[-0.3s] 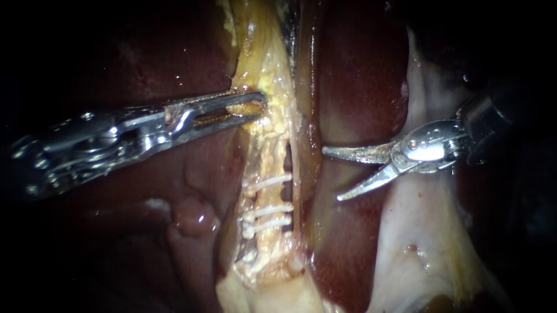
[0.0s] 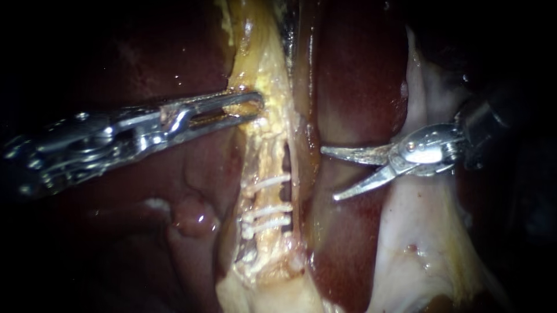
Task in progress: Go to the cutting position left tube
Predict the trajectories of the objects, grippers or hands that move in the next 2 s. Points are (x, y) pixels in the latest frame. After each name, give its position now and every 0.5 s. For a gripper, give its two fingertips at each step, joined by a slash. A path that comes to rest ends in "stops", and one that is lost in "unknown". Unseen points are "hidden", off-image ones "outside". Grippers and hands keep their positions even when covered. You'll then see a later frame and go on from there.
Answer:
yellowish gallbladder neck with clipped duct: (266, 126) (245, 120) stops
left gripper: (261, 96)/(259, 115) (219, 77)/(217, 98) (221, 83)/(218, 104) stops
right gripper: (321, 150)/(334, 198) (277, 192)/(282, 230) (262, 187)/(260, 222) (250, 196)/(244, 234) (243, 201)/(235, 241)

